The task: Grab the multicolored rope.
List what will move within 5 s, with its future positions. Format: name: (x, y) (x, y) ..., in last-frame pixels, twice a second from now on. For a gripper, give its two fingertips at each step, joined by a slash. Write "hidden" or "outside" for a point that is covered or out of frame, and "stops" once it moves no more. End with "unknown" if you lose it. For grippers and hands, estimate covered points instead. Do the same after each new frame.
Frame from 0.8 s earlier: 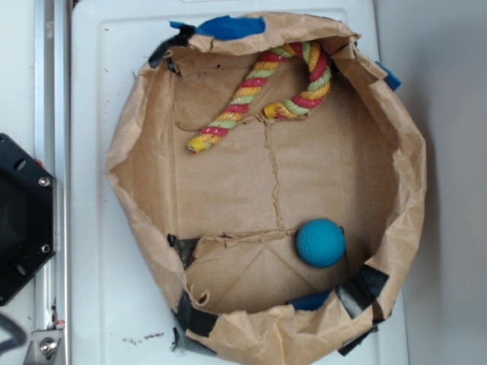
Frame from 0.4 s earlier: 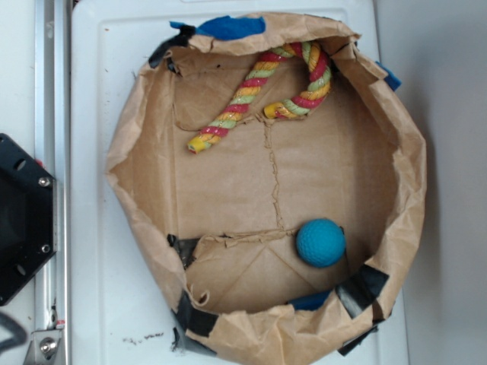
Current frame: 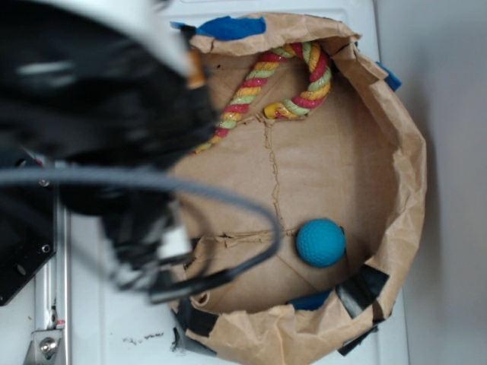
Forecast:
multicolored rope: (268, 93) (268, 93) (268, 93) (268, 93) (268, 93) (268, 92) (267, 91) (268, 90) (273, 90) (276, 90) (277, 90)
robot's right gripper: (133, 132)/(148, 247) (240, 148)/(269, 236) (243, 147)/(273, 235) (250, 134)/(278, 212) (249, 146)/(275, 211) (246, 110)/(279, 171) (247, 83)/(281, 144) (263, 73)/(300, 131) (277, 98)/(308, 153) (286, 107)/(308, 146) (297, 120)/(309, 141)

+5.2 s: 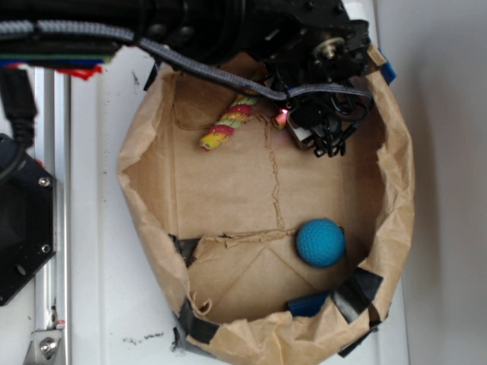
multicolored rope: (278, 90) (272, 90) (270, 97) (270, 97) (270, 97) (270, 97) (270, 97) (275, 101) (278, 106) (273, 104) (258, 99)
robot's right gripper: (298, 122)/(309, 142) (290, 109)/(301, 125) (283, 90)/(294, 107) (273, 92)/(283, 109) (275, 94)/(295, 128) (288, 117)/(318, 176) (302, 123)/(332, 180) (312, 124)/(338, 180) (319, 130)/(335, 168) (315, 137)/(326, 162) (303, 125)/(318, 155)

